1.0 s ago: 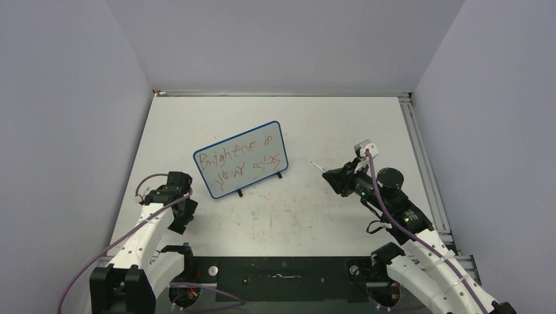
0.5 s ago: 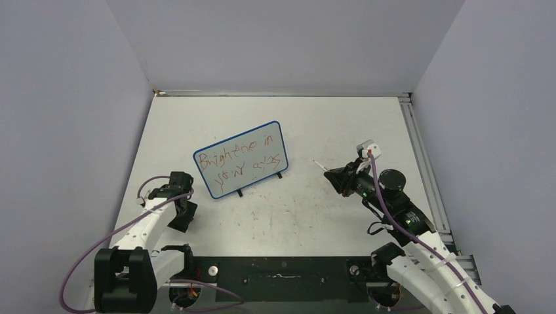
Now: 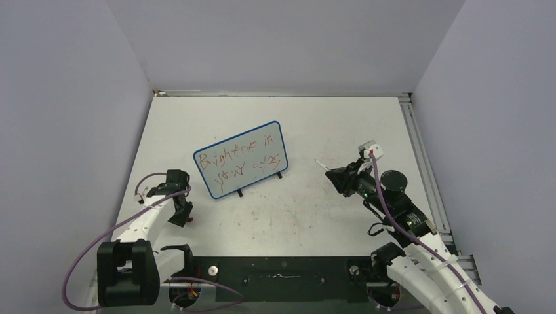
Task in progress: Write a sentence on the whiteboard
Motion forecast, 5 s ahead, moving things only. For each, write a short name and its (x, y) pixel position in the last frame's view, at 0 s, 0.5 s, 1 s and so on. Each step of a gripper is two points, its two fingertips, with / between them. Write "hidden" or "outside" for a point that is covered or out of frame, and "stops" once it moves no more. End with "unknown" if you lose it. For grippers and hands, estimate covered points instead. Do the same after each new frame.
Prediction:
white marker pen: (329, 170) (318, 178) (289, 202) (276, 218) (265, 226) (260, 226) (260, 226) (260, 226) (256, 224) (251, 222) (245, 221)
red marker cap: (189, 219) (196, 216) (218, 206) (236, 212) (241, 216) (241, 217) (241, 217) (242, 217) (241, 217) (240, 218) hidden
robot's left gripper: (182, 222)/(185, 217) (185, 214)/(186, 212) (211, 200)/(211, 198) (237, 212)/(237, 210) stops
robot's right gripper: (327, 172)/(330, 171) (323, 176)/(325, 173) (294, 197)/(297, 195) (272, 223)/(275, 220) (256, 226)/(259, 223) (256, 227)/(259, 225) (256, 227)/(258, 224) (256, 226)/(259, 224) (255, 226)/(258, 223) (249, 223)/(251, 221) (247, 222)/(250, 219)

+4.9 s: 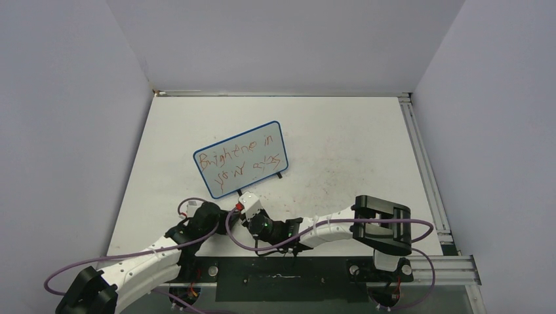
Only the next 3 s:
white marker pen: (246, 221) (244, 220) (251, 220) (260, 217) (274, 214) (284, 211) (284, 211)
red marker cap: hidden hidden hidden (248, 209) (262, 203) (274, 198) (274, 198)
robot's left gripper: (239, 215)/(240, 213) (240, 213)/(241, 212) (245, 218)/(246, 214) (242, 225)/(249, 210) (233, 219)/(246, 202) (219, 185)/(242, 177) (172, 146)/(202, 139)
robot's right gripper: (247, 222)/(250, 219) (249, 223)/(252, 221) (252, 222)/(255, 220) (257, 221)/(259, 218) (274, 215)/(287, 208) (289, 182)/(315, 175) (336, 150)/(363, 151)

